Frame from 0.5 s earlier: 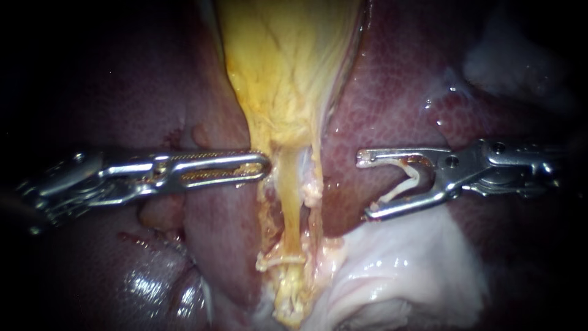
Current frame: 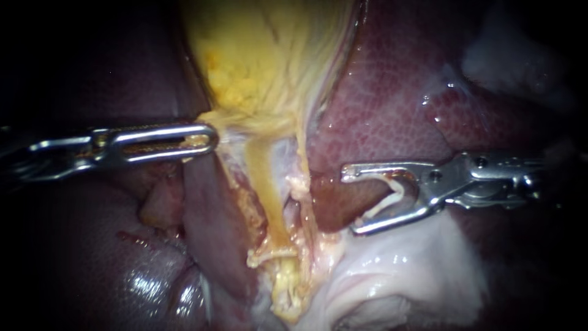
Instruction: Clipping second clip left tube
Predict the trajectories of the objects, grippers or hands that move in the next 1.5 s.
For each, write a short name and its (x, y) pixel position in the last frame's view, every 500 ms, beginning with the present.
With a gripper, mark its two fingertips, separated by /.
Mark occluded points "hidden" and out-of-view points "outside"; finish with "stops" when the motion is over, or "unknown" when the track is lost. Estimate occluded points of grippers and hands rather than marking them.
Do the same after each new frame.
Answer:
white surgical clip: (379, 198) (320, 227) (294, 230) (273, 255)
right gripper: (343, 173)/(351, 231) (288, 208)/(296, 261) (269, 210)/(272, 261) (245, 238)/(256, 289)

